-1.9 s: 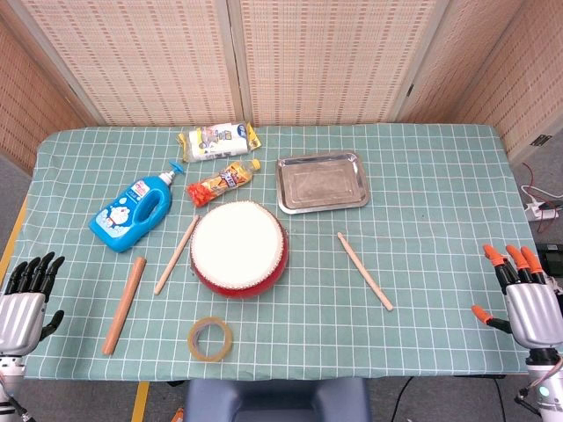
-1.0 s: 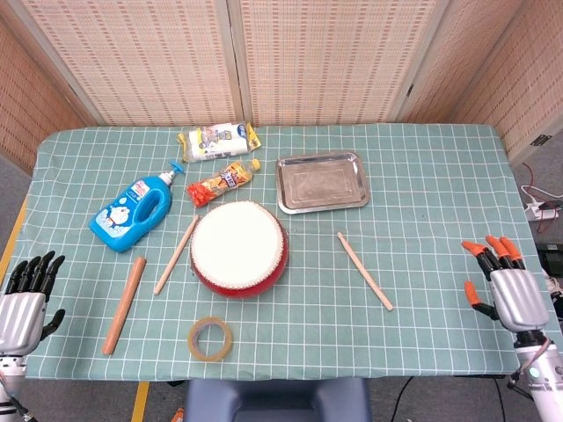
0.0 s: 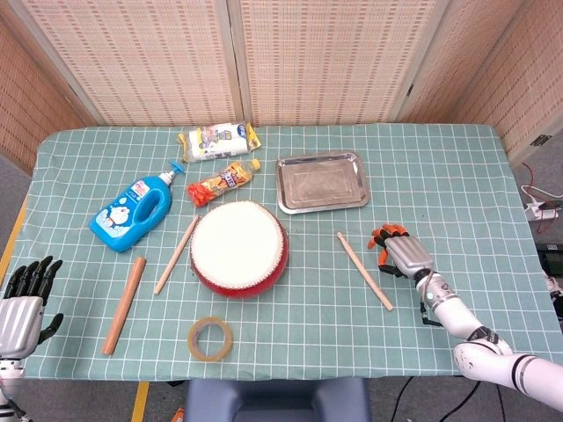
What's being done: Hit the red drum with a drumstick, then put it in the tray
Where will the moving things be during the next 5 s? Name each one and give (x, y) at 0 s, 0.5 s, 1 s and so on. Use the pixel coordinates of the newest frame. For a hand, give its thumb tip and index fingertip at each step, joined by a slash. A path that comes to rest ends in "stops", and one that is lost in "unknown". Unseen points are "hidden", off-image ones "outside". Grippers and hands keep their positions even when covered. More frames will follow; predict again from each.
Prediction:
wooden drumstick: (365, 272) (359, 271) (349, 272) (340, 276) (340, 277) (340, 276) (339, 273) (344, 264) (355, 245) (352, 234) (346, 236)
right robot hand: (384, 252)/(369, 245) (365, 258)/(352, 252) (345, 268)/(334, 261) (333, 280)/(324, 265) (333, 282)/(327, 265) (333, 283)/(327, 270) (330, 280)/(325, 269) (334, 266)/(331, 256) (351, 245)/(348, 232) (353, 234)/(344, 219) (348, 238)/(334, 225)

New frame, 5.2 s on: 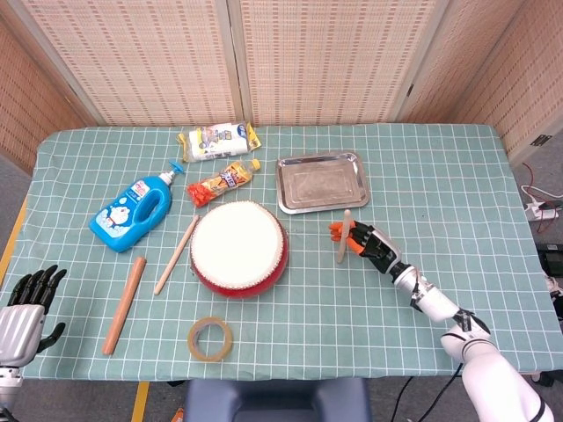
wooden drumstick: (344, 236) (349, 233) (350, 233) (348, 238) (347, 244) (341, 241) (326, 231) (303, 215) (289, 214) (286, 215) (281, 217)
right robot hand: (347, 240)/(331, 229) (342, 253)/(331, 233) (335, 259)/(328, 245) (329, 263)/(330, 252) (322, 264)/(335, 249) (324, 255)/(332, 250) (317, 238)/(323, 233) (300, 221)/(305, 215) (285, 222)/(290, 215) (283, 223)/(287, 216) (280, 225)/(284, 218)

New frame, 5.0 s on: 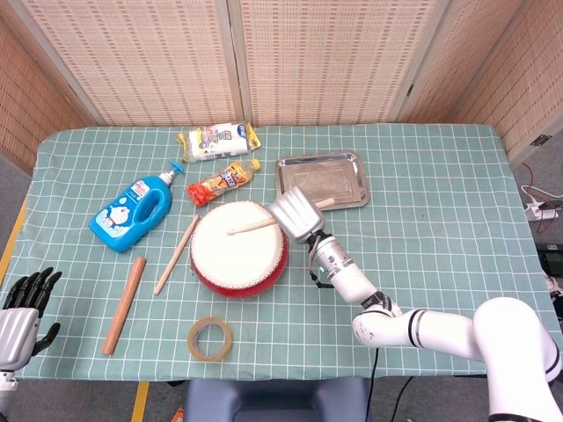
wooden drumstick: (281, 217) (291, 223) (288, 221) (284, 216) (290, 219) (296, 222) (325, 191) (339, 181) (327, 187) (321, 193) (320, 193)
right robot hand: (280, 225)/(284, 218) (289, 231)/(293, 225) (286, 229)/(291, 222) (283, 225)/(288, 218) (289, 227)/(293, 221) (293, 229)/(297, 222) (322, 197)/(327, 190) (336, 187)/(339, 179) (328, 192)/(327, 174) (331, 195)/(327, 159) (339, 189)/(333, 150)

